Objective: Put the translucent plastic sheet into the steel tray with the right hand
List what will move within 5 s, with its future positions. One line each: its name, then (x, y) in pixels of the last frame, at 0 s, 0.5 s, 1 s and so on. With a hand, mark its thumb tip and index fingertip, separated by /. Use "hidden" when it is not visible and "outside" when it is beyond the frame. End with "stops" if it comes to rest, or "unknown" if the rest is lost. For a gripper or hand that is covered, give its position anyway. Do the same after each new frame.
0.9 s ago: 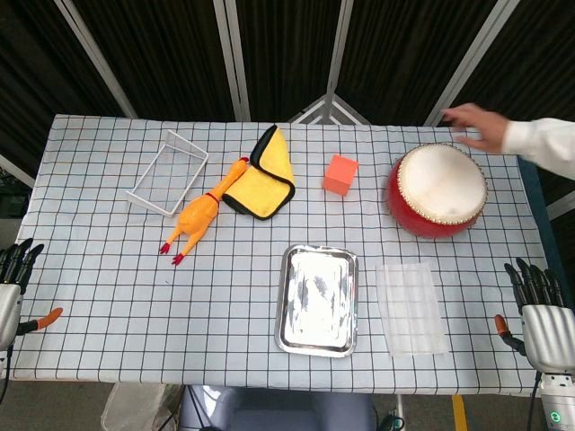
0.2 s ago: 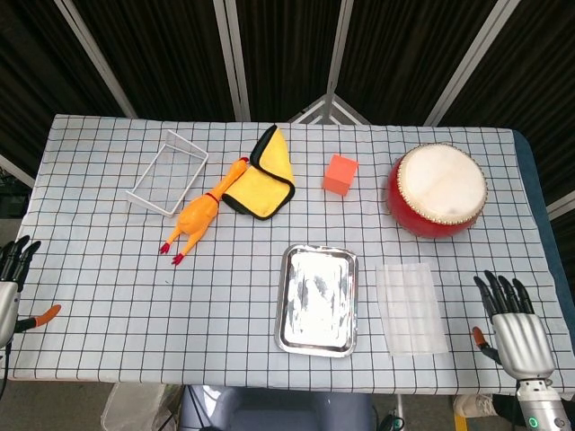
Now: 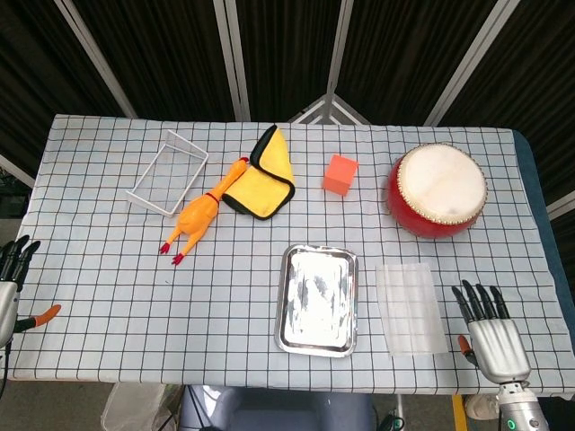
translucent plastic sheet: (411, 308) (411, 308) (411, 308) (408, 306) (402, 304) (394, 295) (353, 291) (325, 323) (329, 315) (322, 305) (317, 299)
right robot hand: (461, 337)/(453, 286) (452, 364)/(438, 314) (447, 361)/(430, 312) (438, 352)/(423, 305) (422, 340)/(419, 325) (411, 331)/(409, 320) (371, 307)/(370, 300) (348, 339)/(347, 330) (359, 343)/(357, 336) (346, 335)/(343, 329) (336, 333)/(333, 326)

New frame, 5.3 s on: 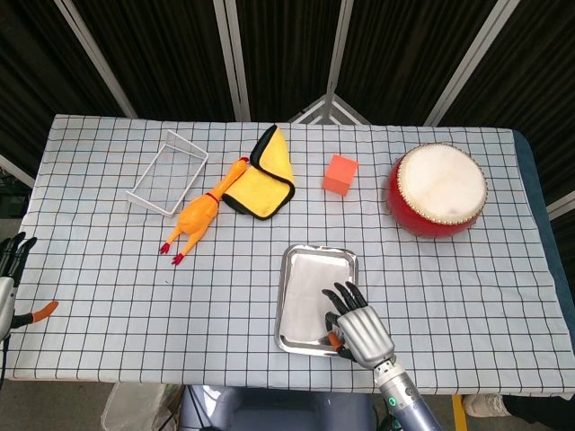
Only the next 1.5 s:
right robot hand: (332, 333)/(329, 327) (332, 331)/(324, 316) (345, 332)/(331, 301) (362, 330)/(349, 298)

